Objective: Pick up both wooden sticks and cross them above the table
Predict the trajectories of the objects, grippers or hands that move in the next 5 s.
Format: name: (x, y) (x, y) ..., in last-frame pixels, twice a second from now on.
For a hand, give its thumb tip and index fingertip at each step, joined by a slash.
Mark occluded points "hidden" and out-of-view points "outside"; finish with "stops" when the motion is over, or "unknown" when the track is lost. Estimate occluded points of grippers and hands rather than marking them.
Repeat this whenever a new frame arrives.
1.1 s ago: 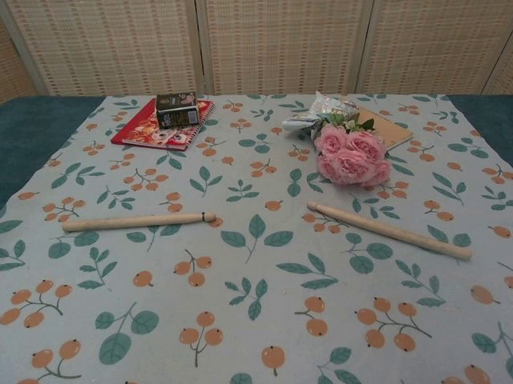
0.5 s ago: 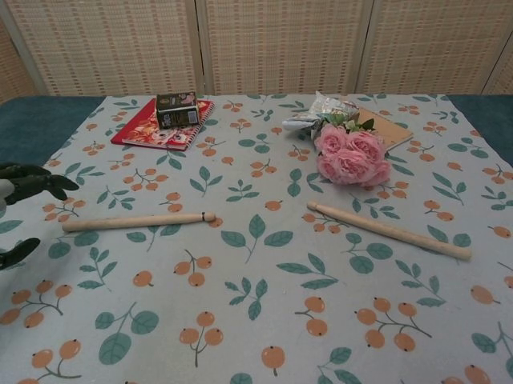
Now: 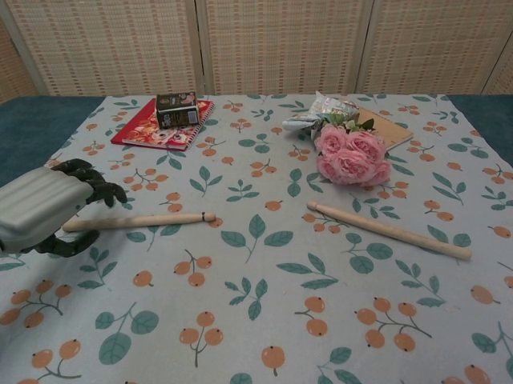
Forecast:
wooden stick with black ring: (139, 222) (139, 222) (138, 214) (134, 197) (116, 188) (110, 186) (109, 187) (106, 186) (107, 174) (142, 156) (191, 156)
plain wooden stick: (389, 230) (389, 230) (389, 230) (389, 230) (389, 230) (389, 230) (390, 231) (387, 231) (380, 214) (321, 206) (280, 191)
left robot hand: (97, 233)/(111, 206) (103, 236)/(107, 218) (106, 227)/(100, 215) (101, 211)/(93, 201) (82, 203)/(73, 192) (77, 202)/(68, 190) (77, 202)/(68, 191) (74, 201)/(66, 190) (74, 190)/(66, 179) (106, 176)/(98, 166) (149, 182)/(141, 170)
right robot hand: outside outside outside outside (459, 252)/(427, 200) (438, 254)/(426, 237) (426, 252)/(414, 234) (421, 252)/(415, 236) (416, 238)/(410, 220) (367, 236)/(358, 216) (330, 227)/(321, 206)

